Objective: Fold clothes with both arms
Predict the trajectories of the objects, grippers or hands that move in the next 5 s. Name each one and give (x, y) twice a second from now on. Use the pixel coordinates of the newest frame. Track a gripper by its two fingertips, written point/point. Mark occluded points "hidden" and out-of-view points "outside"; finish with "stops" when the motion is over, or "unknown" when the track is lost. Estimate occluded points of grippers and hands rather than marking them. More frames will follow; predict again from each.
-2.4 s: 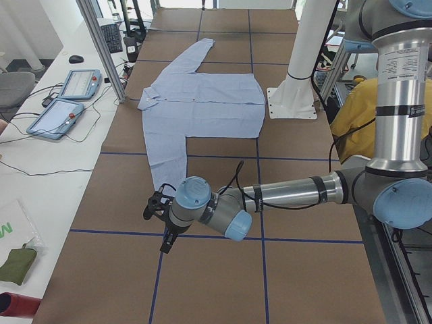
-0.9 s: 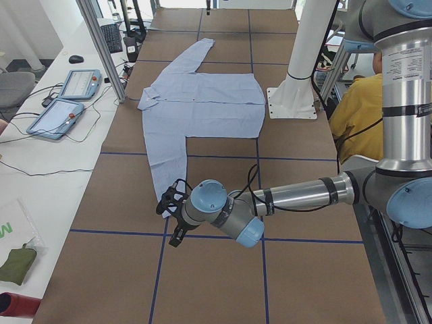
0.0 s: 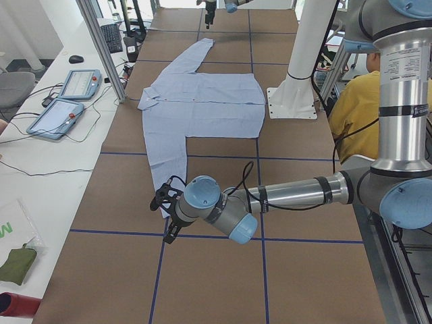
robot's right gripper: (208, 29)/(212, 25) (207, 40)/(212, 37) (208, 42)/(213, 39) (209, 42)/(214, 40) (211, 42)/(212, 41) (208, 39)/(208, 39) (197, 48)/(197, 48) (188, 73)/(188, 73) (183, 89)/(183, 88) (183, 92)/(183, 92) (180, 96)/(187, 95)

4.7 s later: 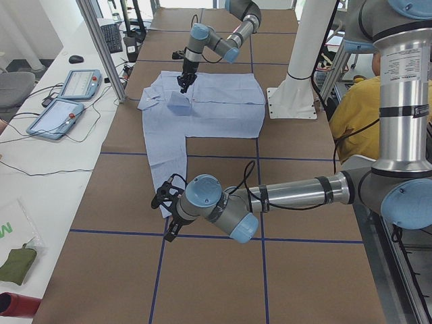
light blue long-sleeved shirt: (193, 117) (193, 117) (193, 117) (193, 117) (193, 117) (193, 117) (193, 117) (193, 117) (194, 114) (195, 111) (197, 109)
robot's left gripper: (168, 234)/(181, 212) (163, 232)/(171, 209) (170, 226)/(172, 205) (172, 217)/(171, 200) (175, 213)/(175, 200) (178, 212)/(178, 201) (180, 210)/(180, 204) (179, 203)/(179, 203) (165, 168)/(165, 168) (174, 117)/(174, 117) (187, 84)/(187, 83)
robot's right gripper: (183, 93)/(184, 93) (179, 95)/(189, 94) (179, 84)/(190, 83) (180, 78)/(190, 76) (180, 77)/(190, 76) (180, 77)/(190, 76) (180, 77)/(190, 76) (180, 76)/(190, 75) (179, 66)/(189, 65) (183, 51)/(192, 49) (185, 49)/(193, 47)

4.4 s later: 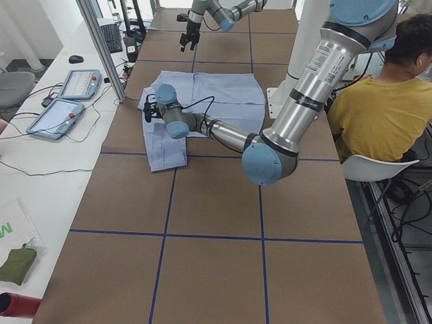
light blue long-sleeved shirt: (195, 111) (197, 109) (199, 107) stops
robot's left gripper: (171, 125)/(171, 125) (185, 87)/(185, 87) (194, 76)/(194, 76) (200, 76)/(200, 76) (202, 77)/(201, 73) (206, 84)/(203, 70) (209, 97)/(207, 83) (207, 104)/(207, 90) (207, 106)/(206, 92) stops
robot's right gripper: (183, 53)/(192, 51) (185, 49)/(193, 47) (186, 49)/(194, 47) (187, 49)/(194, 47) (188, 50)/(195, 47) (195, 59)/(202, 56) (221, 71)/(228, 68) (239, 74)/(247, 71) (246, 75)/(254, 71) stops

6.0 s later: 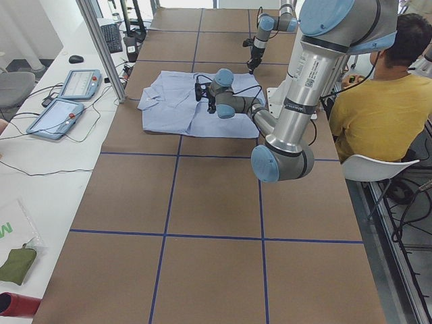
robot's left gripper: (209, 110)/(207, 96) (219, 117)/(217, 101) (239, 125)/(234, 111) (249, 136)/(243, 123) (253, 138)/(248, 126) (254, 139)/(250, 129) (256, 138)/(252, 131) (257, 138)/(254, 131) (257, 139)/(255, 135) (256, 136)/(256, 136) (258, 125)/(258, 125)

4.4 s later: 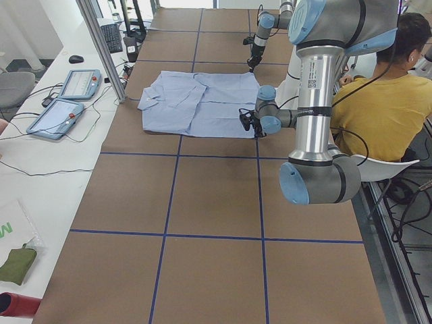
light blue long-sleeved shirt: (201, 105) (200, 103) (198, 102) (194, 101) (189, 101) (185, 101) (184, 101) (183, 102) (181, 102) stops
robot's left gripper: (256, 137)/(256, 137) (258, 127)/(258, 127) (256, 114)/(256, 114) (238, 108)/(238, 108) (224, 101)/(224, 100) (219, 99)/(219, 99) (217, 99)/(216, 99) (200, 104)/(200, 104) (180, 113)/(180, 113) (166, 119)/(166, 119) (156, 123)/(156, 123)
robot's right gripper: (251, 72)/(251, 72) (251, 71)/(251, 71) (245, 62)/(245, 62) (231, 53)/(231, 53) (221, 46)/(221, 46) (215, 40)/(215, 40) (210, 39)/(211, 39) (201, 44)/(201, 44) (187, 49)/(188, 49) (179, 55)/(179, 55) (174, 59)/(175, 59)

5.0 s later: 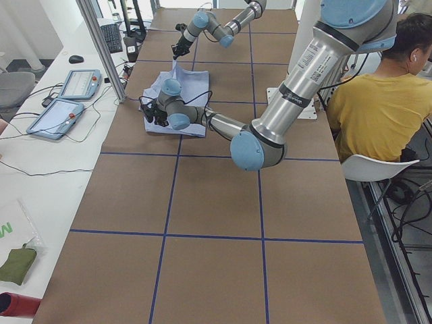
robot's left gripper: (156, 123)/(156, 123) (150, 125)/(150, 125) (147, 129)/(147, 128) (147, 130)/(145, 124) (147, 130)/(145, 123) (153, 128)/(151, 121) stops
robot's right gripper: (175, 59)/(175, 59) (172, 65)/(172, 65) (168, 64)/(168, 64) (166, 63)/(167, 63) (160, 61)/(169, 61) (175, 59)/(186, 61) (194, 66)/(204, 67) (196, 69)/(206, 70) (197, 71)/(208, 71) (198, 71)/(208, 72) (201, 72)/(206, 73)

